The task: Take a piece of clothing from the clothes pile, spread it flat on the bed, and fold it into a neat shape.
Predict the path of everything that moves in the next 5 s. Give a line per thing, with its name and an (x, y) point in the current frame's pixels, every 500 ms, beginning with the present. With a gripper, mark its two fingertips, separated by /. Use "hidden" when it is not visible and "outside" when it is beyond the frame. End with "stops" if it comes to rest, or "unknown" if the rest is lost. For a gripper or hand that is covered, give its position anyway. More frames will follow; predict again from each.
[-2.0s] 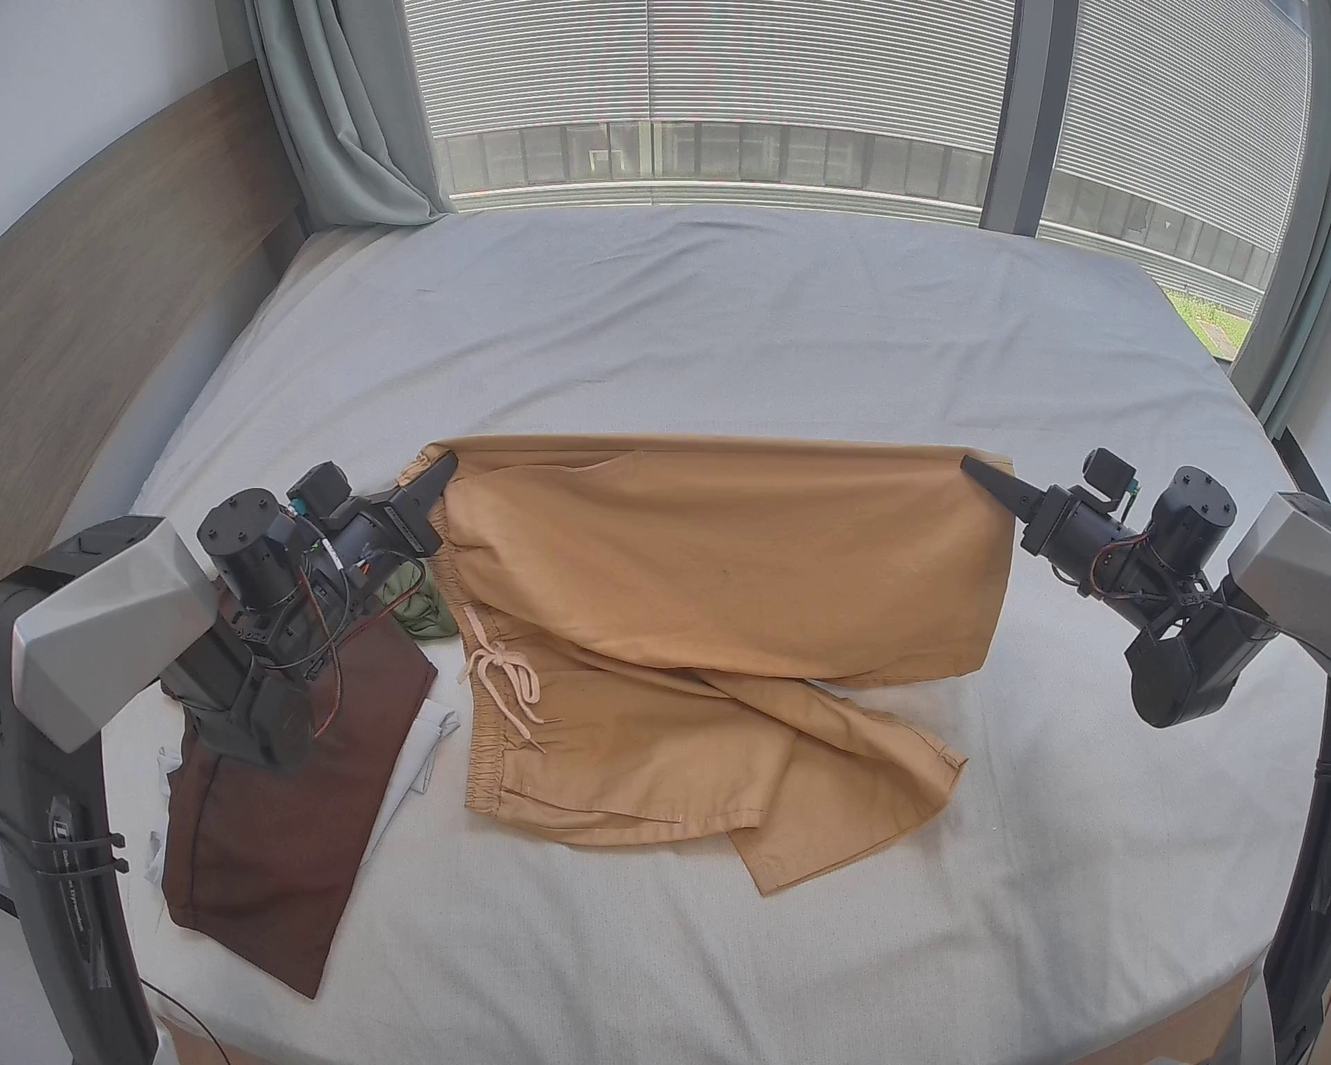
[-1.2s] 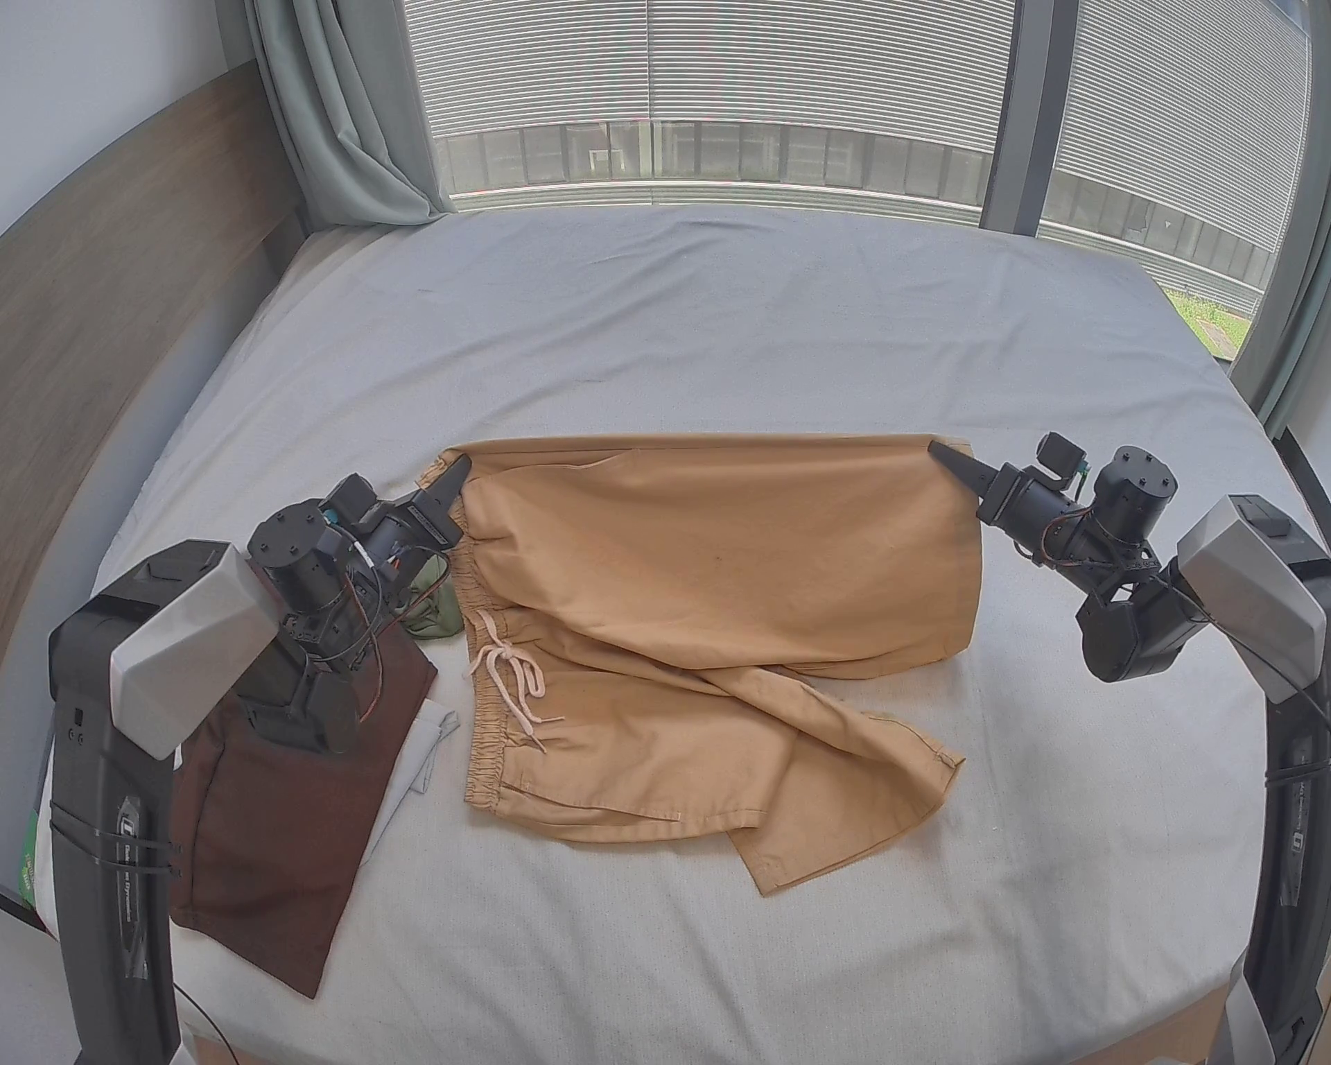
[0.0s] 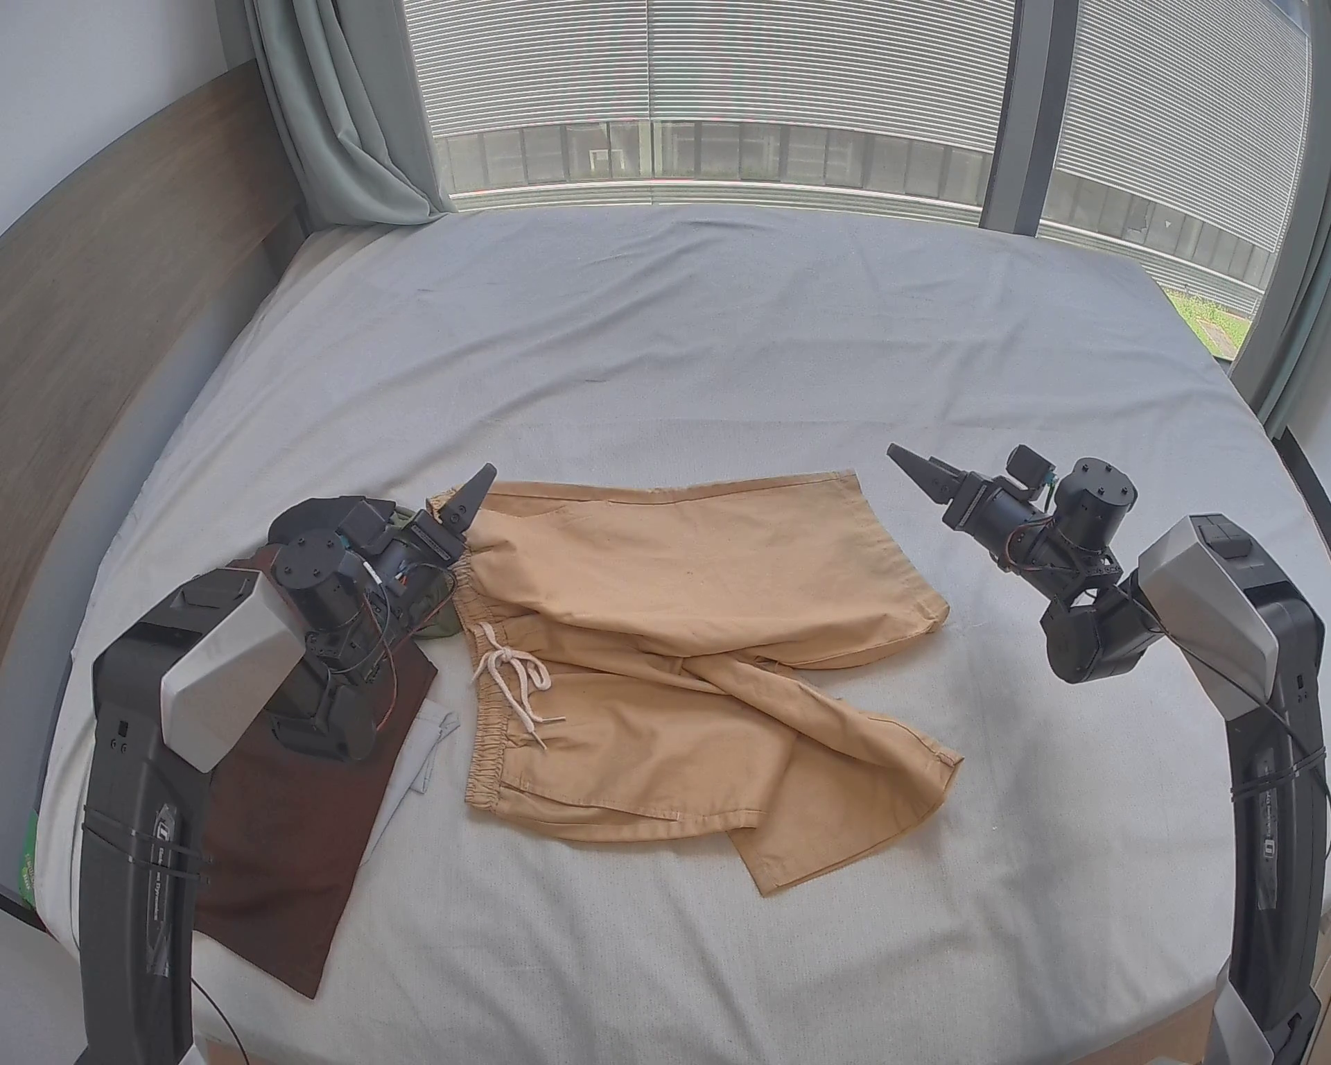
robot's left gripper: (452, 507)/(493, 475) (443, 550)/(488, 518) (413, 613)/(459, 591) (358, 619)/(387, 642) (359, 656)/(399, 712) (381, 693)/(428, 759) (387, 706)/(434, 774) (390, 710)/(437, 780) stops
robot's right gripper: (892, 449)/(931, 461) (903, 495)/(942, 506) (920, 543)/(962, 547) (946, 593)/(990, 577) (952, 611)/(999, 583) (950, 637)/(998, 611) (940, 672)/(990, 653) (925, 736)/(978, 724) (923, 751)/(954, 758) (944, 737)/(946, 737) (979, 664)/(981, 665)

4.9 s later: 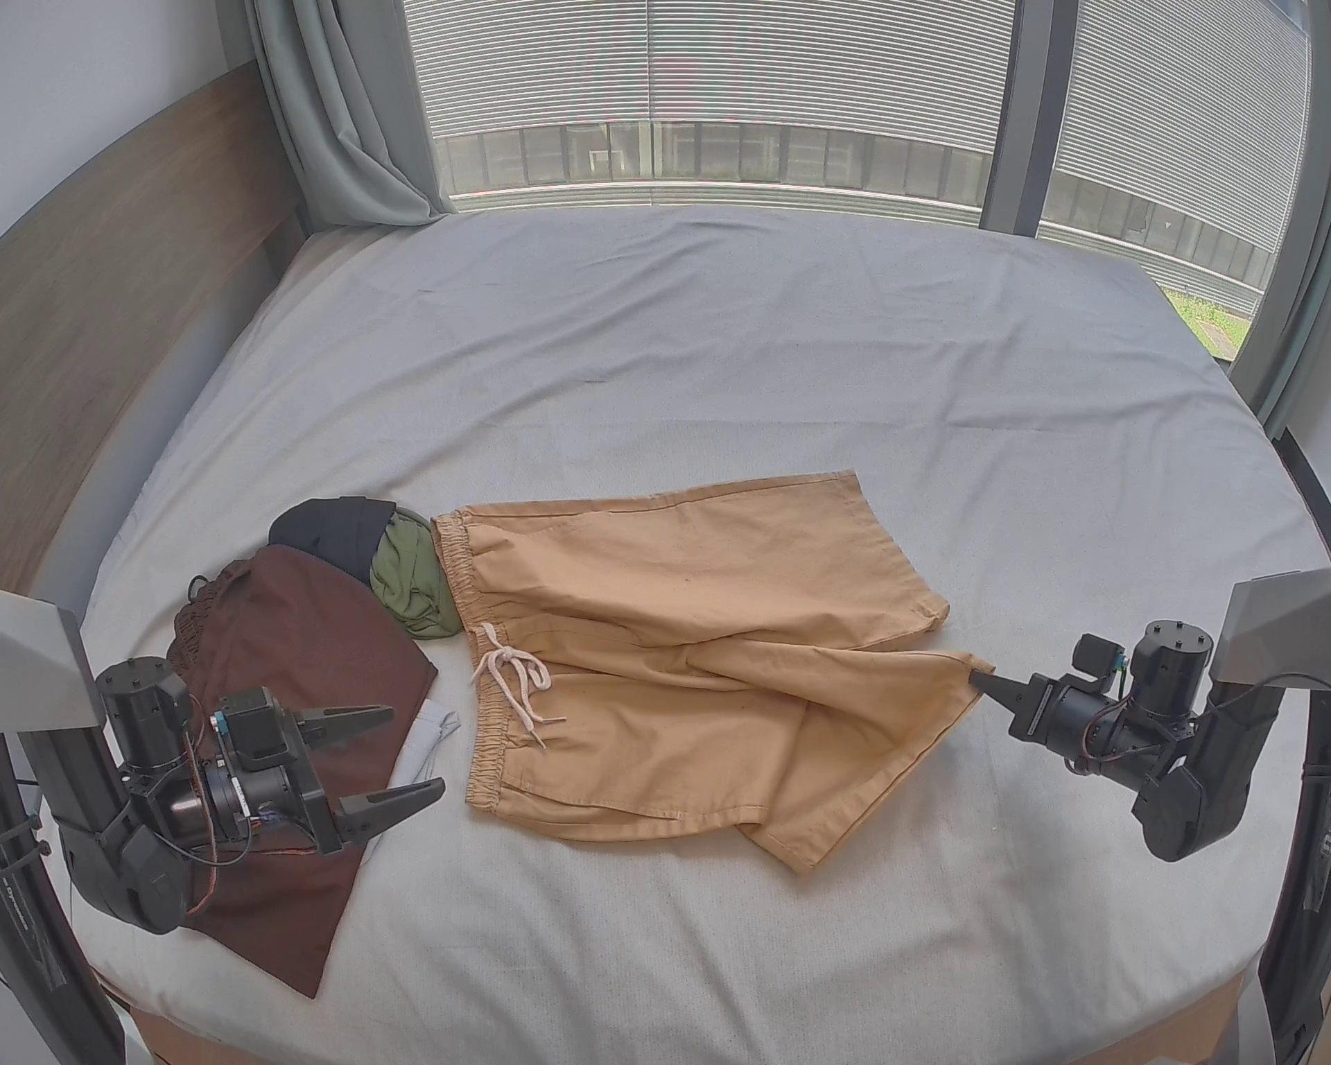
robot's right gripper: (975, 672)/(977, 673) (980, 647)/(982, 647) (960, 621)/(962, 622) (947, 624)/(962, 628) (925, 673)/(982, 681) (888, 775)/(946, 773) (860, 818)/(918, 814) (827, 835)/(886, 835) (836, 826)/(893, 825) (838, 820)/(895, 818) (872, 825)/(875, 825)

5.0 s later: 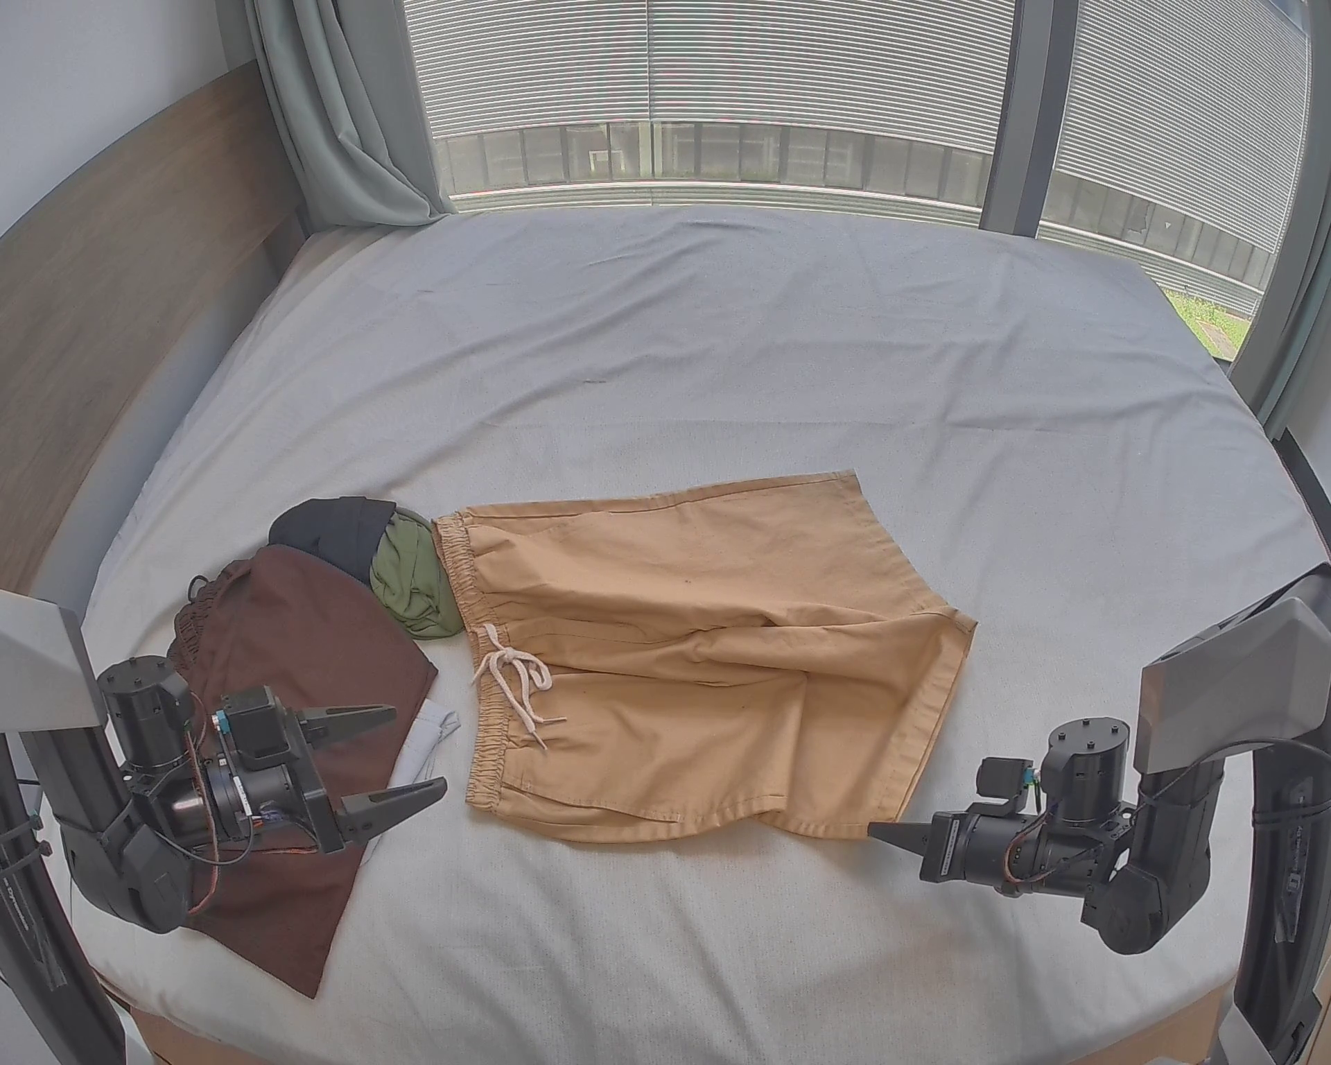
tan drawstring shorts: (703, 663) (711, 663) (713, 663) (713, 663) (713, 663) (713, 663) (712, 663) (709, 676) (705, 691) (703, 705) (701, 717)
robot's left gripper: (395, 715)/(442, 785) (402, 728)/(448, 794) (419, 763)/(463, 820) (438, 791)/(482, 819) (467, 786)/(518, 782) (482, 791)/(537, 787) (501, 787)/(505, 787) (470, 795)/(474, 794) (459, 837)/(463, 837) (449, 850)/(453, 850) (446, 879)/(451, 881)
robot's right gripper: (872, 825)/(875, 825) (943, 814)/(946, 813) (956, 813)/(959, 812) (953, 812)/(956, 812) (951, 812)/(954, 812) (950, 811)/(953, 811) (950, 812)/(953, 811) (950, 815)/(953, 814) (962, 847)/(965, 846) (975, 874)/(978, 872) (973, 884)/(976, 882)

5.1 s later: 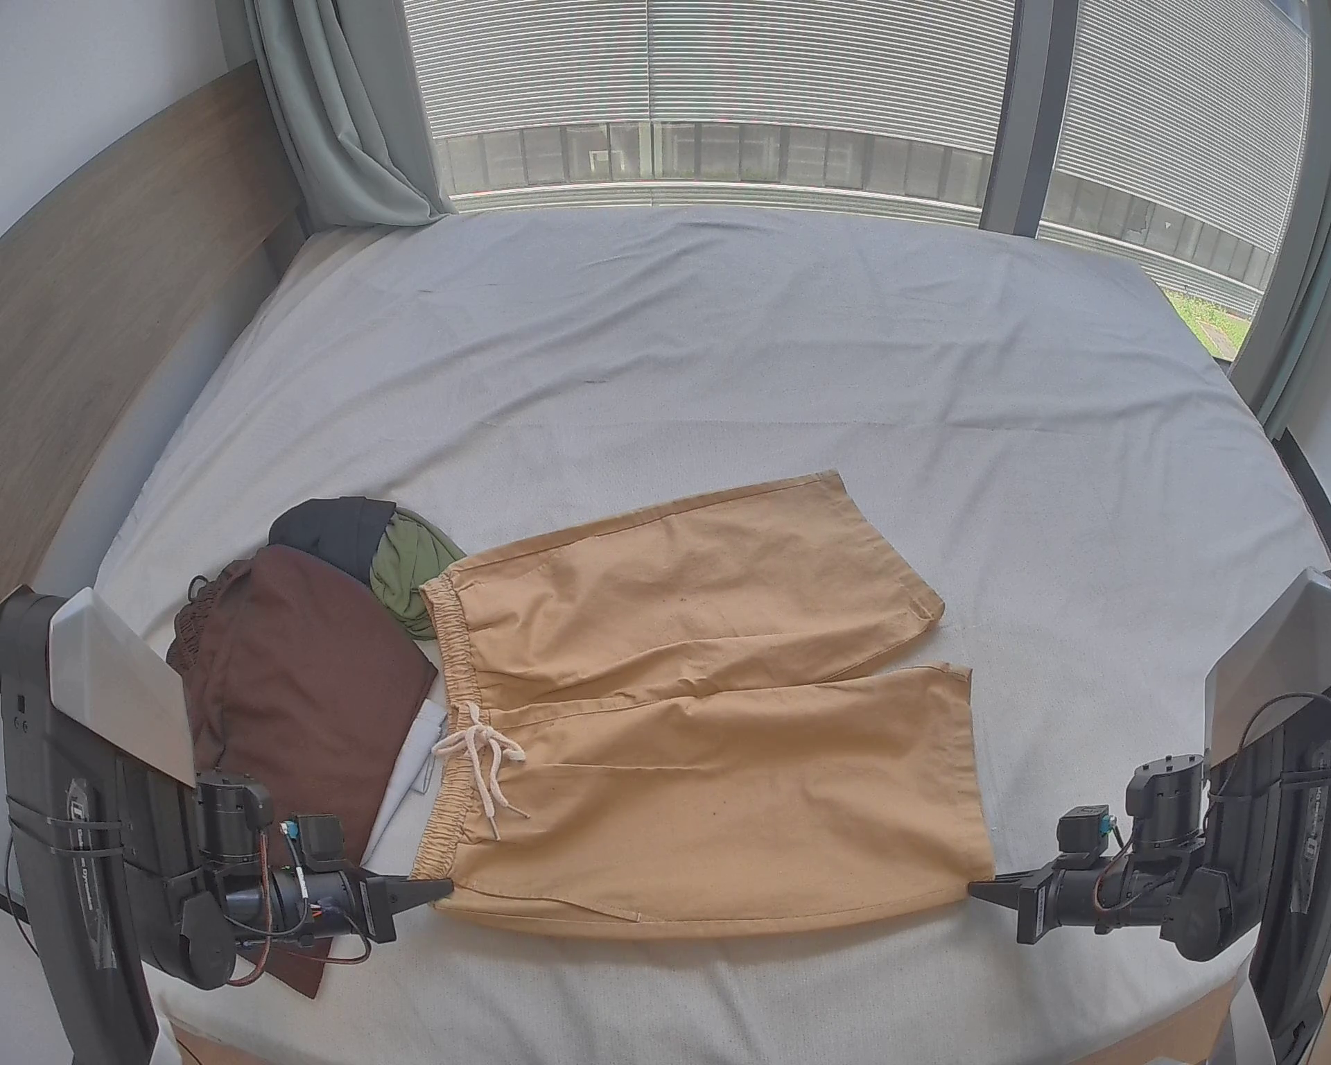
tan drawstring shorts: (701, 720) (699, 734) (697, 734) (695, 717) (695, 700) (695, 685) (695, 679) (690, 663) (683, 649) (689, 635) (697, 631)
robot's left gripper: (443, 886)/(448, 888) (437, 919)/(442, 921) (442, 903)/(446, 906) (445, 835)/(449, 837) (445, 785)/(448, 786) (443, 753)/(447, 754) (440, 728)/(444, 728) (439, 717)/(443, 717) (435, 705)/(439, 705) (428, 691)/(432, 690) (424, 678)/(428, 678)
robot's right gripper: (973, 884)/(977, 882) (972, 888)/(976, 886) (967, 882)/(970, 879) (967, 828)/(969, 826) (971, 776)/(973, 774) (979, 766)/(981, 764) (982, 787)/(984, 785) (994, 730)/(996, 728) (999, 688)/(1001, 686) (993, 620)/(996, 619) (958, 579)/(960, 578)

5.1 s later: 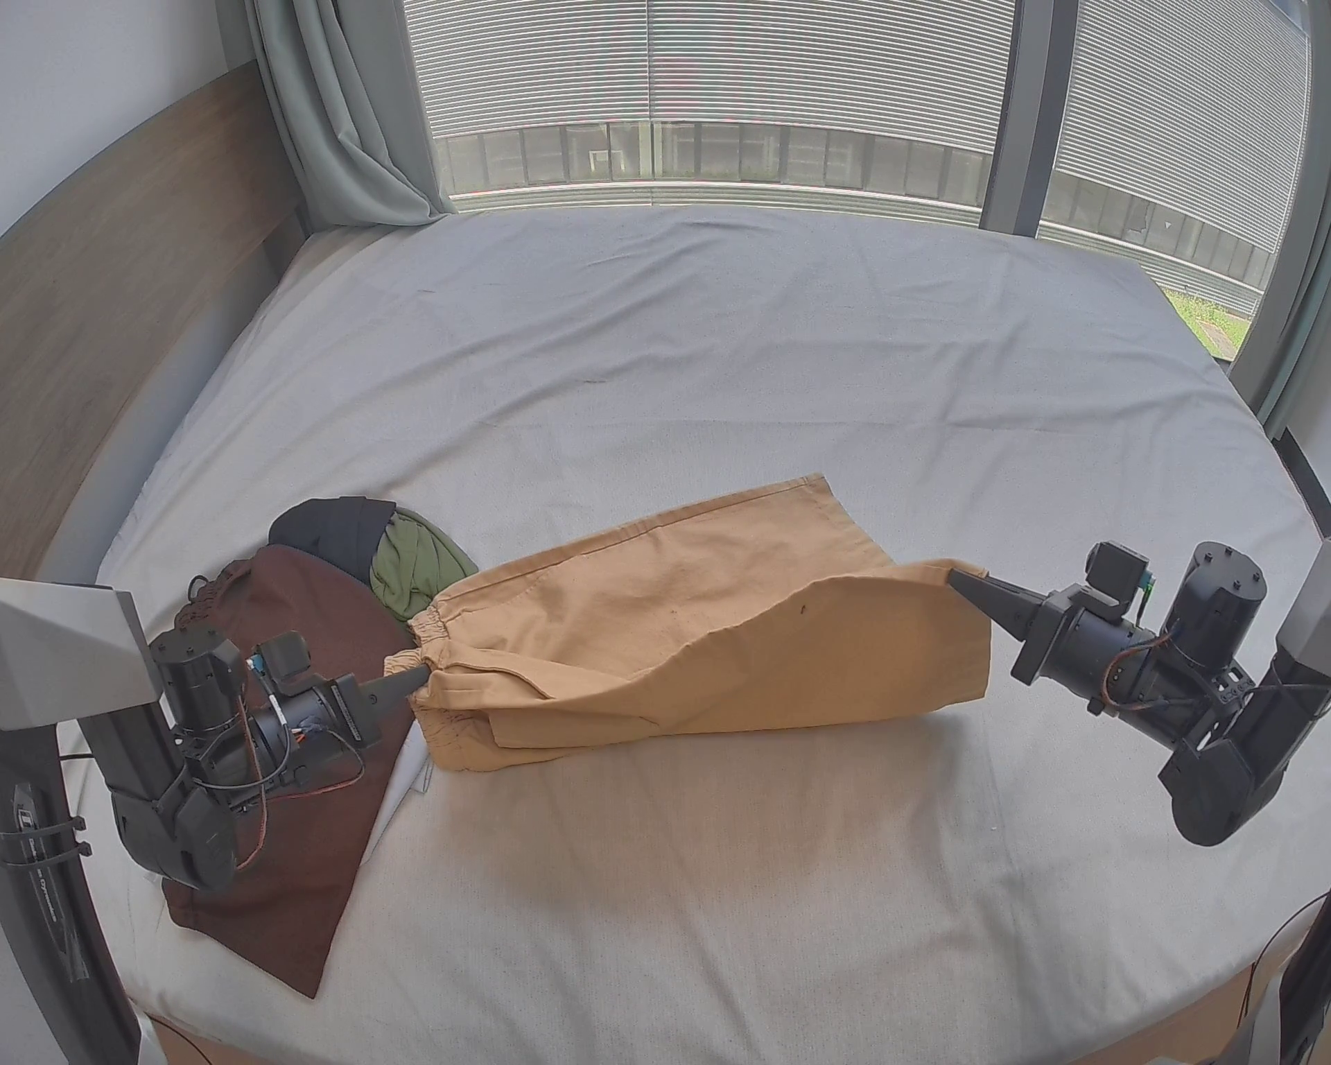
robot's left gripper: (423, 674)/(426, 673) (418, 651)/(422, 650) (418, 632)/(422, 630) (433, 632)/(437, 630) (438, 631)/(443, 628) (433, 623)/(443, 618) (405, 620)/(458, 588) (402, 591)/(448, 549) (406, 574)/(449, 528) (416, 586)/(456, 544) (408, 608)/(471, 614)
robot's right gripper: (953, 571)/(955, 570) (941, 513)/(944, 513) (916, 468)/(919, 468) (896, 459)/(899, 460) (883, 458)/(886, 459) (874, 468)/(878, 468) (847, 501)/(897, 510) (844, 551)/(897, 558) (868, 579)/(915, 589) (868, 582)/(915, 591) (863, 592)/(911, 600)

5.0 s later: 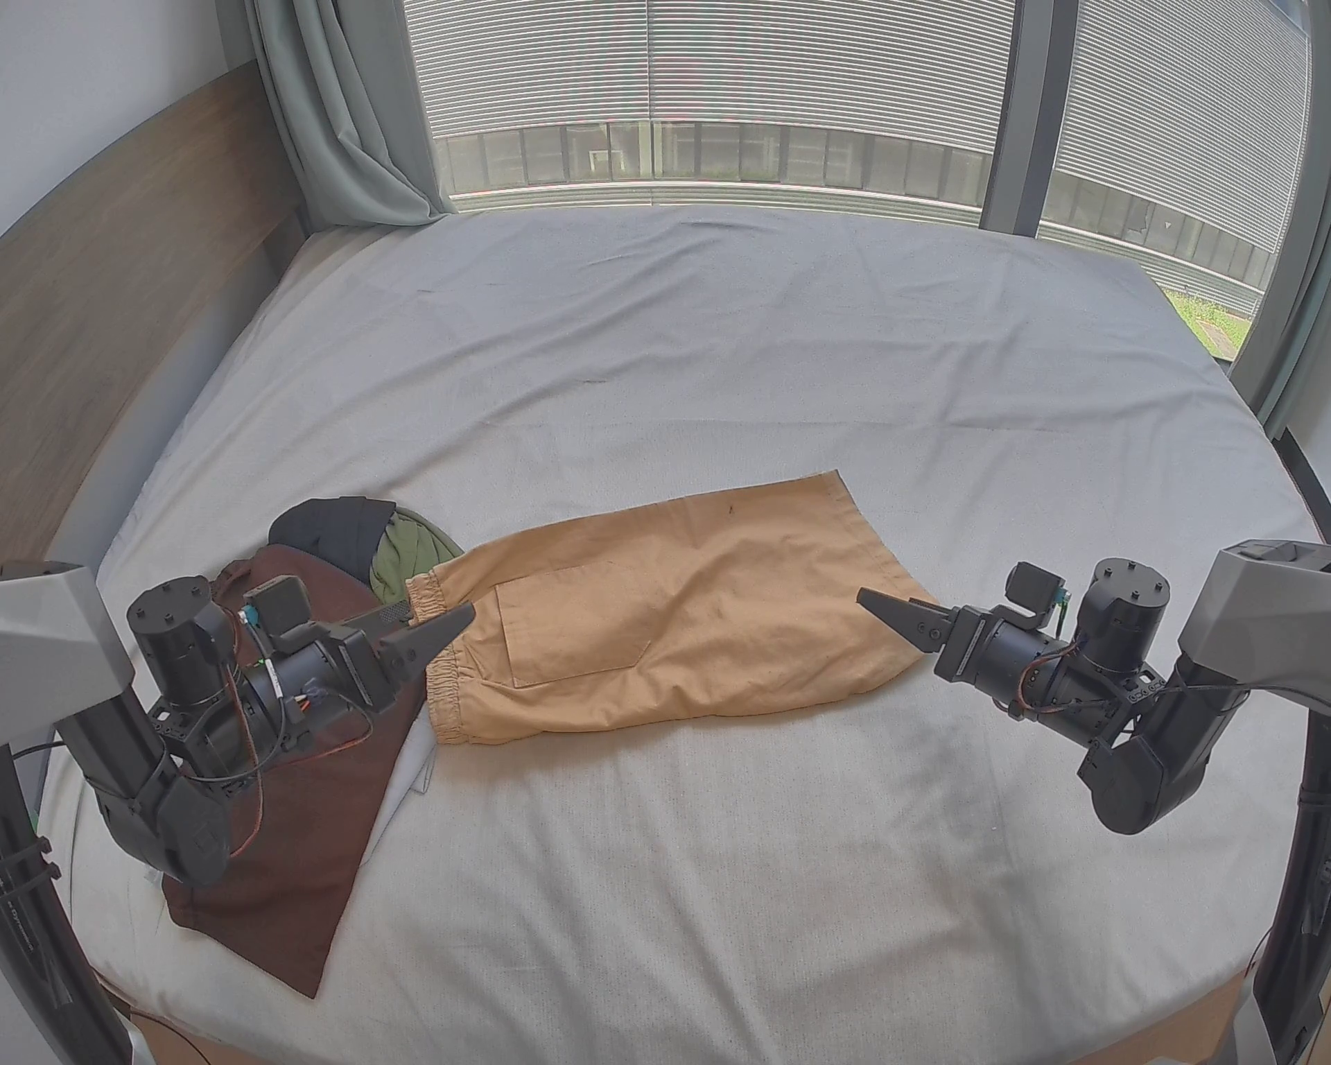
tan drawstring shorts: (678, 616) (678, 616) (678, 616) (678, 616) (678, 616) (678, 616) (678, 616) (689, 631) (706, 655) (734, 695) (757, 745)
robot's left gripper: (408, 608)/(471, 614) (415, 627)/(480, 644) (417, 630)/(481, 646) (416, 631)/(480, 647) (415, 630)/(479, 645) (417, 631)/(481, 647) (418, 632)/(482, 648) (433, 625)/(492, 628) stops
robot's right gripper: (863, 592)/(911, 600) (831, 643)/(884, 651) (819, 672)/(872, 681) (806, 687)/(859, 697) (775, 667)/(826, 684) (766, 655)/(813, 675) (786, 673)/(791, 675) (796, 691)/(799, 693) (814, 720)/(818, 721) (855, 774)/(859, 775) (874, 837)/(879, 837)

